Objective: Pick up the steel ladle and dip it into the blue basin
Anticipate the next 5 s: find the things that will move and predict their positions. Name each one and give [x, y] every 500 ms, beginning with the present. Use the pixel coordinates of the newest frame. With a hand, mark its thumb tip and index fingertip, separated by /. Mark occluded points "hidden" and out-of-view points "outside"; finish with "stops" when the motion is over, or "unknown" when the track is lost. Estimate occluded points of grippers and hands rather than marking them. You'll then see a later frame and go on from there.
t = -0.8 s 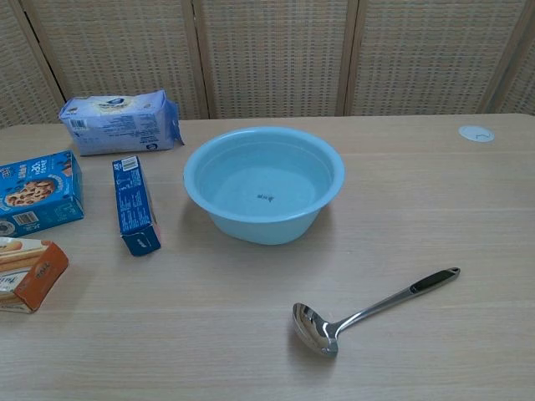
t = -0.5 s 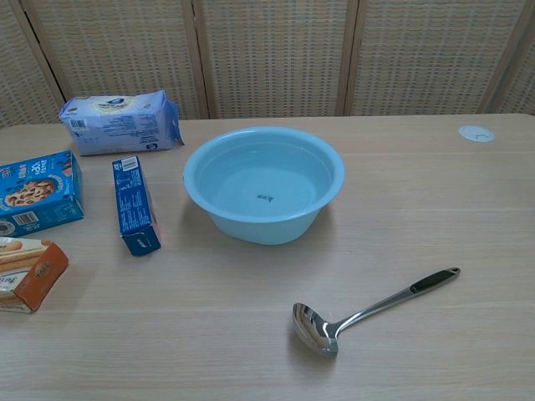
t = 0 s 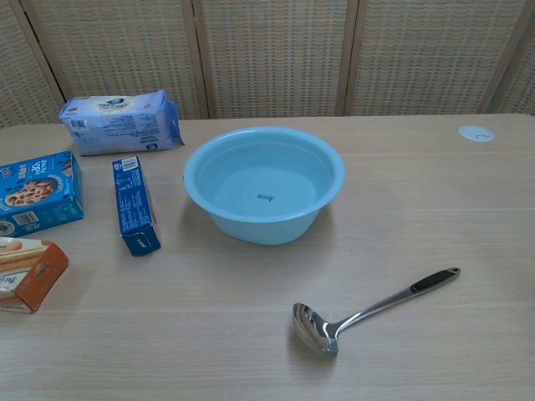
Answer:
steel ladle with black handle: [366, 312] [366, 312] [366, 312] [366, 312] [366, 312] [366, 312] [365, 315] [360, 333] [377, 285] [381, 231] [360, 167]
five-fingered robot hand: outside [495, 297]/[436, 257] [473, 297]/[425, 264] [445, 297]/[408, 271] [428, 296]/[403, 276] [422, 295]/[405, 279] [417, 293]/[405, 283] [415, 291]/[404, 285] [442, 259]/[429, 249] [453, 216]/[440, 204] [434, 153]/[422, 143]

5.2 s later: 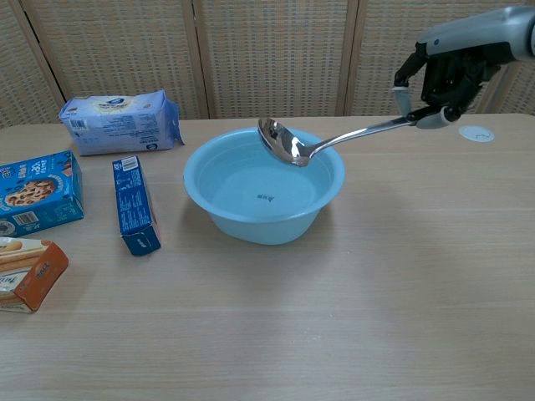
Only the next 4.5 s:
steel ladle with black handle: [344, 138] [312, 106] [281, 126] [286, 133] [306, 141] [322, 148] [320, 160] [319, 155] [320, 136] [318, 122]
five-fingered robot hand: [417, 124]/[407, 115] [364, 88]/[356, 80] [331, 94]/[321, 85] [326, 94]/[315, 87] [334, 104]/[322, 99] [346, 122]/[335, 117] [354, 133]/[344, 124] [355, 127]/[349, 118] [358, 110]/[352, 101] [358, 93]/[351, 84]

